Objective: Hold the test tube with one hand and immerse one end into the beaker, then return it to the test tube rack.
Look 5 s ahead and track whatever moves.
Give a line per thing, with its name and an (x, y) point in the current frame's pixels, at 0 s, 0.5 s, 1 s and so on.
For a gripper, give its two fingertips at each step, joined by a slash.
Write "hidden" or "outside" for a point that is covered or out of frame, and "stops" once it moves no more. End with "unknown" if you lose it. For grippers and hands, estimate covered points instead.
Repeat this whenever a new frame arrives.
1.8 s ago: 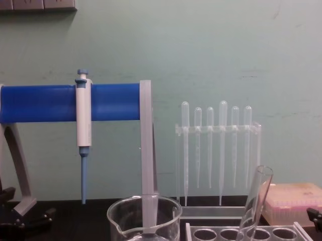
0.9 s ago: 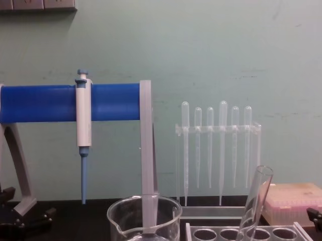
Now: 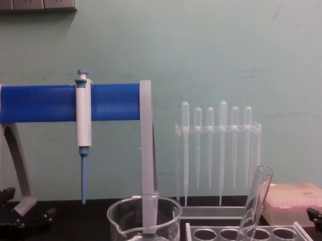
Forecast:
glass test tube: (247, 231) (247, 231) (247, 231) (247, 231) (247, 231) (247, 231) (247, 231) (247, 231) (248, 230) (251, 222) (251, 187)
robot's right gripper: (313, 214)/outside (312, 212)/outside (318, 182)/outside outside (310, 220)/outside (253, 213)/(276, 187) (229, 207)/(255, 183) (225, 204)/(250, 183) (231, 199)/(245, 187) (239, 189)/(245, 184) (239, 156)/(245, 150)

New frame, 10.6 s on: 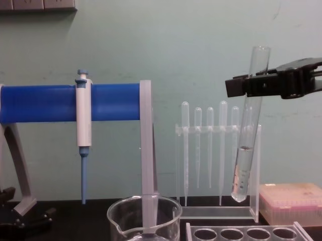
glass test tube: (250, 125) (219, 99) (167, 117) (150, 159) (150, 189) (153, 211) (156, 218) stops
robot's right gripper: (232, 90)/(238, 87) (204, 62)/(210, 59) (142, 76)/(150, 73) (131, 124)/(138, 120) (128, 162)/(136, 156) (134, 181)/(142, 174) (137, 188)/(144, 182) stops

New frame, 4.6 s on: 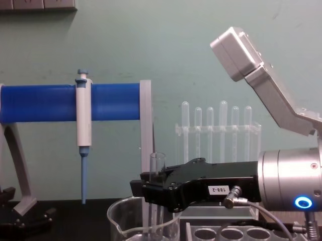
glass test tube: (156, 217) (156, 217) (156, 217) (156, 217) (156, 217) (156, 217) (156, 217) (156, 217) (156, 217) (156, 217) (149, 167)
robot's right gripper: (137, 188)/(144, 182) (137, 188)/(144, 182) (137, 188)/(144, 182) (137, 188)/(144, 182) (137, 188)/(144, 182) (137, 188)/(144, 182) (137, 188)/(144, 182) (137, 188)/(144, 182) (137, 188)/(144, 182) (137, 188)/(145, 182) (131, 132)/(139, 127)

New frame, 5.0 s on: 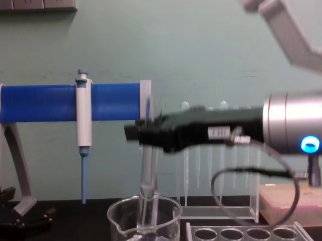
glass test tube: (149, 167) (184, 104) (255, 148) (257, 176) (249, 184) (246, 199) (245, 209) (247, 218) (247, 225) (246, 230) (246, 231)
robot's right gripper: (131, 132)/(139, 127) (170, 68)/(177, 65) (238, 116)/(244, 111) (240, 144)/(246, 138) (230, 152)/(236, 146) (229, 168)/(235, 162) (228, 179)/(234, 173) (229, 189)/(235, 182) (230, 190)/(237, 183) (222, 188)/(240, 171) (243, 121)/(277, 105)

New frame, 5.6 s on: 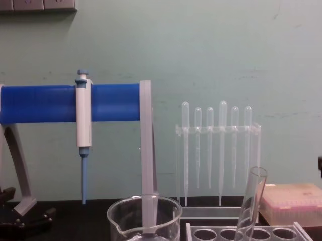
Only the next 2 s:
robot's right gripper: outside (318, 172)/outside stops

